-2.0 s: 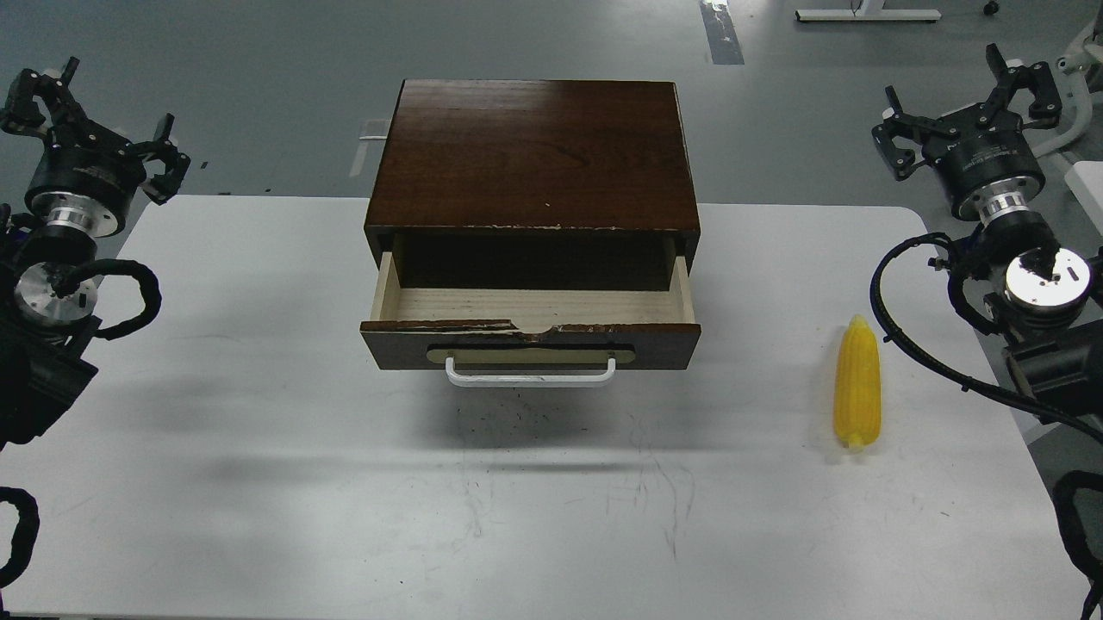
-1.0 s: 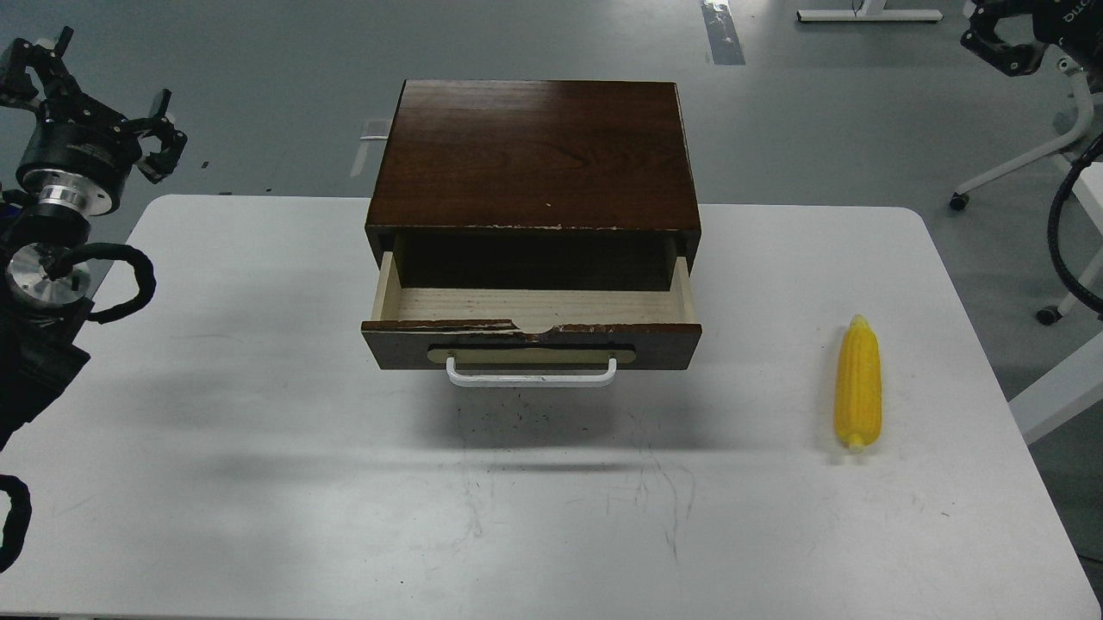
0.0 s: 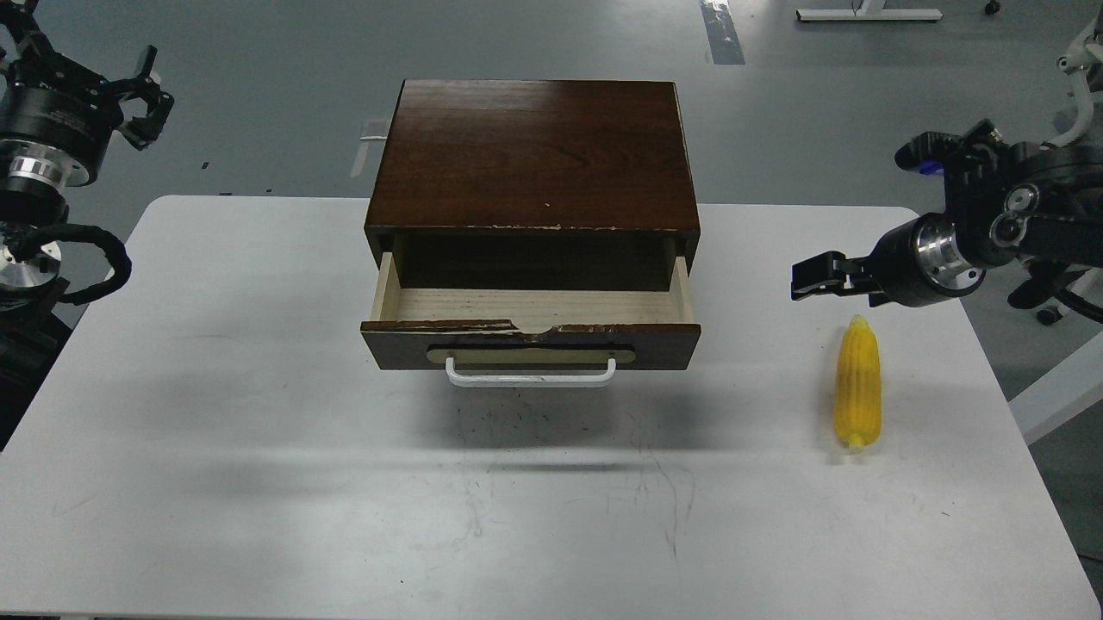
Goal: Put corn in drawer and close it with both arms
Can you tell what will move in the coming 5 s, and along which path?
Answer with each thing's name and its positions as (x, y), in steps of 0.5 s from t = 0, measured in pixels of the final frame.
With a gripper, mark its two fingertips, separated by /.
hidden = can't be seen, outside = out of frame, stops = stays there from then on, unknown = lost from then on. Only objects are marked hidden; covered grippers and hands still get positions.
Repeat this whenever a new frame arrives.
yellow corn cob: (858, 382) (858, 382) (849, 381) (848, 341) (791, 182) (607, 192) (561, 276) (559, 267) hidden hidden hidden
robot's left gripper: outside/(134, 39) outside/(112, 46) outside/(125, 55) outside/(111, 53) outside/(86, 49) outside/(78, 53) outside/(44, 45) outside/(40, 48) outside/(18, 39) outside (506, 140)/(488, 144)
robot's right gripper: (799, 289)/(870, 299) (851, 350)/(918, 358) (858, 364)/(868, 366) (855, 338)/(855, 338) (800, 102)/(800, 102) (602, 197)/(602, 197) (577, 288)/(577, 288) (555, 298)/(557, 258) (463, 260)/(499, 175) (613, 10)/(681, 31) outside

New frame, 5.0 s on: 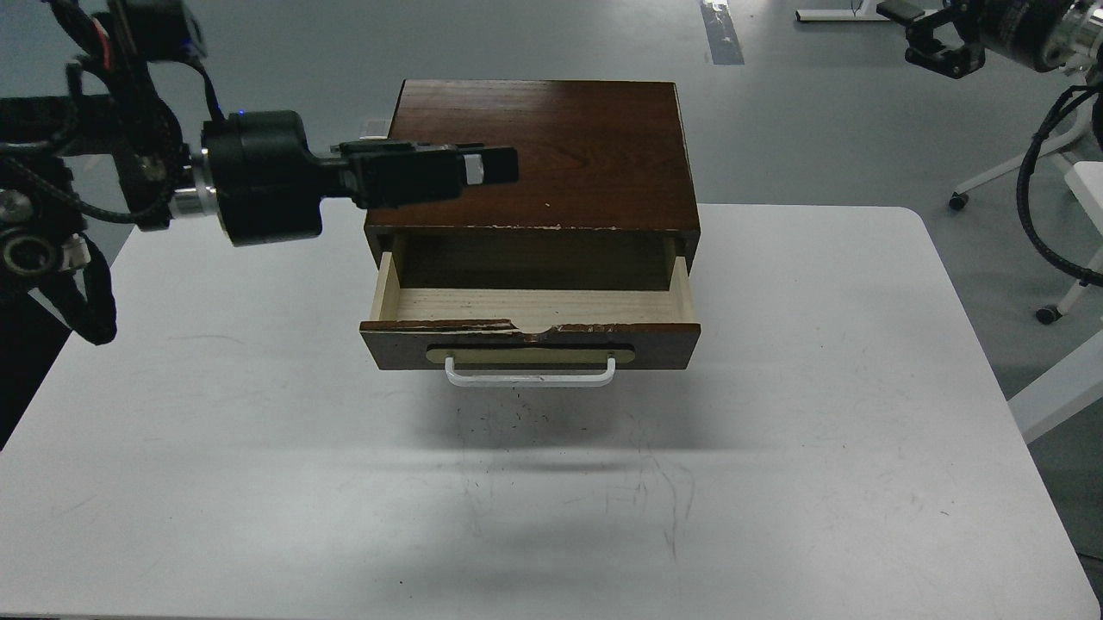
wooden drawer with white handle: (531, 315) (531, 315) (531, 315) (531, 315) (529, 313) (525, 303) (527, 297) (529, 293) (528, 287) (529, 280) (530, 272)
robot's left gripper: (509, 146)/(490, 148) (570, 320)/(570, 320) (530, 433)/(530, 433) (487, 403)/(487, 403) (478, 393)/(478, 393) (457, 366)/(457, 366) (464, 362)/(464, 362) (470, 363)/(470, 363) (466, 350)/(466, 350) (466, 345)/(466, 345) (464, 332)/(464, 332)
robot's right gripper: outside outside/(989, 71) (1101, 51)/(1024, 127) (1089, 99)/(1014, 165) (1089, 103)/(1014, 169) (1089, 108)/(1014, 174) (1091, 109)/(1017, 175) (1096, 120)/(1022, 185) (1096, 123)/(1022, 188) (1095, 123)/(1022, 188) outside/(1035, 188)

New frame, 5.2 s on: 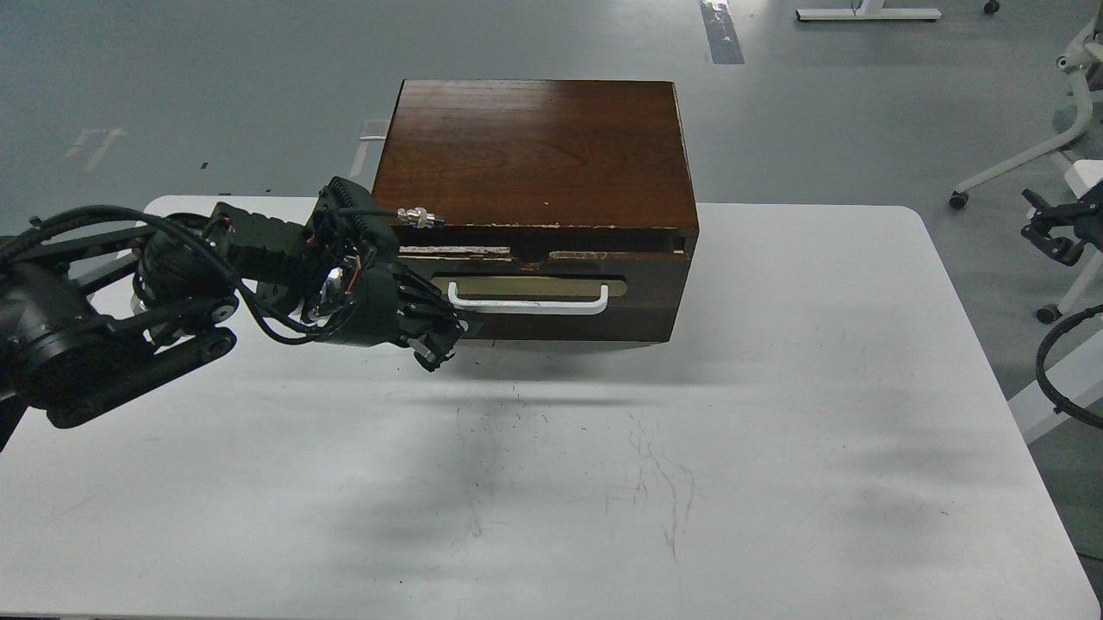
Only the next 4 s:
robot's left gripper: (470, 323)/(470, 323) (475, 322)/(475, 322) (479, 336)/(479, 336) (489, 329)/(489, 329) (485, 321)/(485, 321) (477, 304)/(477, 304) (485, 307)/(485, 307) (517, 159)/(488, 189) outside
robot's right gripper: outside/(1036, 188) outside/(1036, 189) outside/(1036, 190) outside/(1036, 191) outside/(1035, 191) outside/(1053, 198) outside/(1052, 197) outside/(1066, 177) outside

